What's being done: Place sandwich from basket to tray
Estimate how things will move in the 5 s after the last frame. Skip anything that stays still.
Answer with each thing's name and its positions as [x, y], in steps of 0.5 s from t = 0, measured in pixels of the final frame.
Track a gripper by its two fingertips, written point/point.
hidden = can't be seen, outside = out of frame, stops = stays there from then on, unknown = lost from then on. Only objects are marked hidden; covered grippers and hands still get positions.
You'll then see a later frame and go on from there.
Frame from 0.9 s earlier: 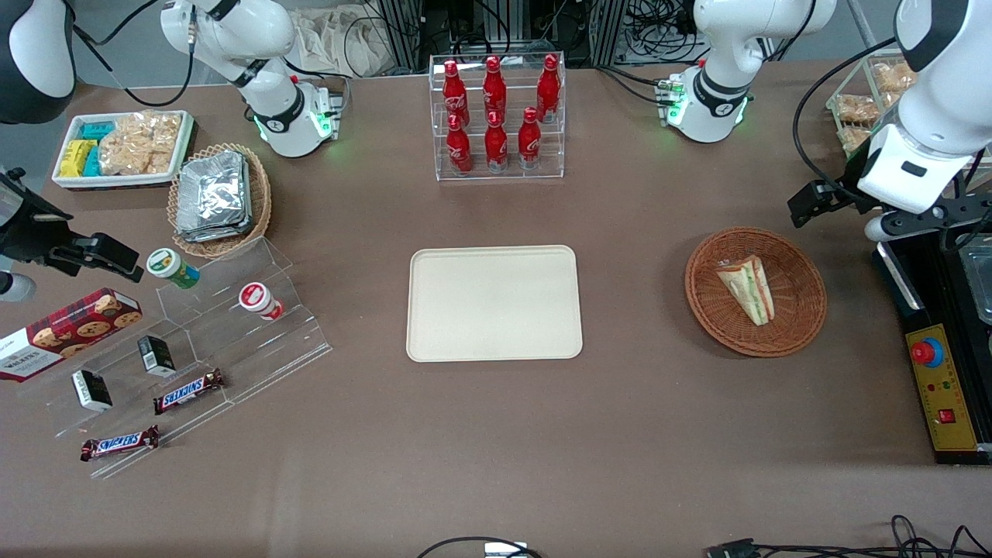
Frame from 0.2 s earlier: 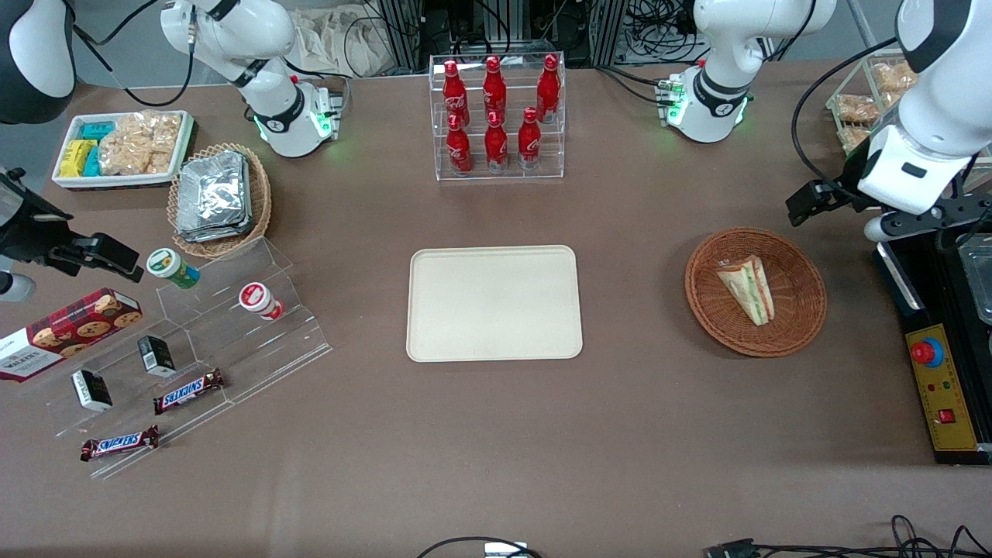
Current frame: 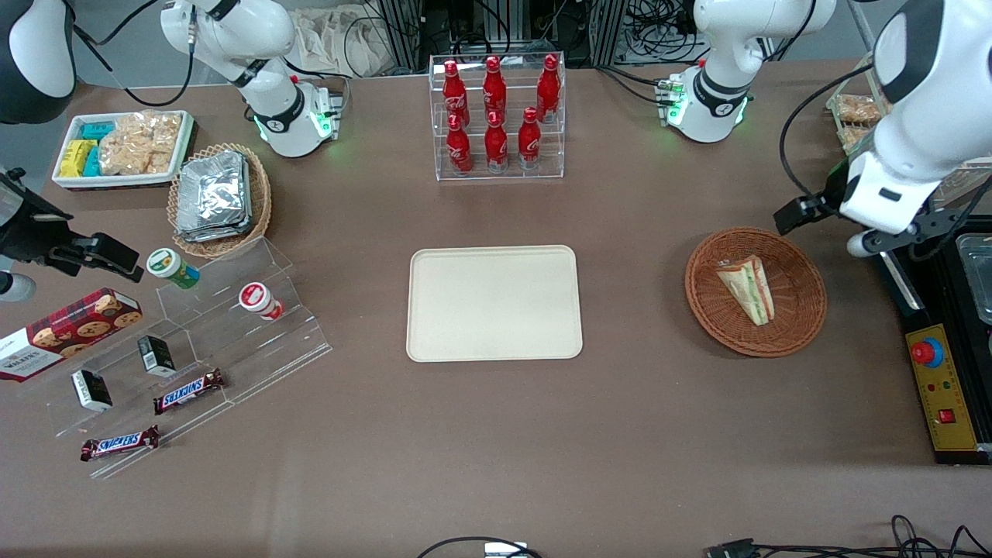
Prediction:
wrapped triangular sandwich: [750, 288] [750, 288] [750, 288] [750, 288] [750, 288] [756, 282] [789, 256] [790, 235] [702, 238] [619, 251] [569, 280]
gripper: [782, 230]/[835, 213] [772, 271]/[811, 251] [751, 293]/[784, 273] [733, 295]/[764, 275] [733, 293]/[754, 280] [744, 282]/[751, 278] [779, 251]/[786, 247] [814, 226]/[823, 223] [733, 221]/[743, 219] [601, 223]/[611, 222] [565, 252]/[574, 251]

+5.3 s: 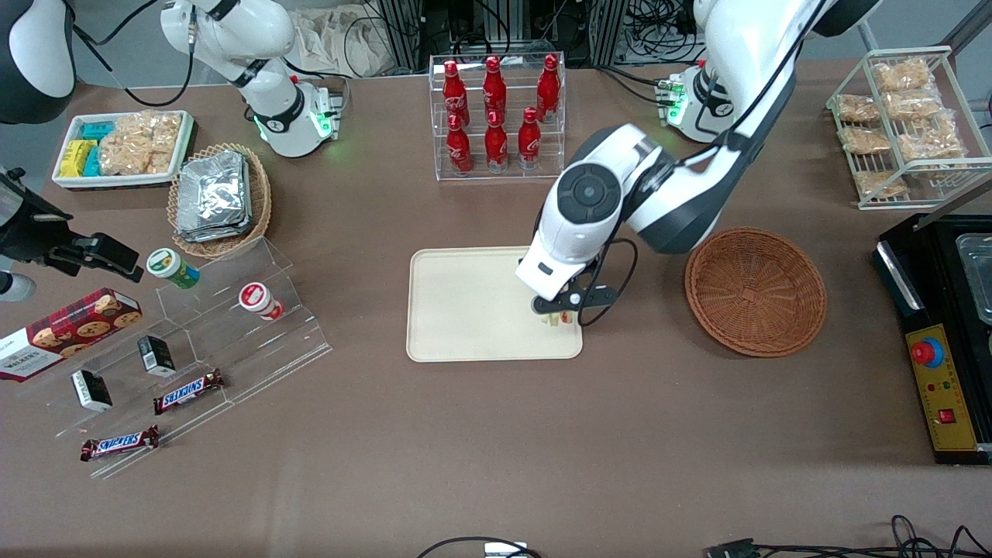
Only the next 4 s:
gripper: [550, 278]/[559, 277] [546, 307]/[554, 306] [543, 302]/[552, 301] [537, 303]/[562, 299] [530, 306]/[570, 299] [550, 313]/[595, 303] [654, 283]/[709, 271] [785, 261]/[845, 251] [825, 258]/[883, 248]

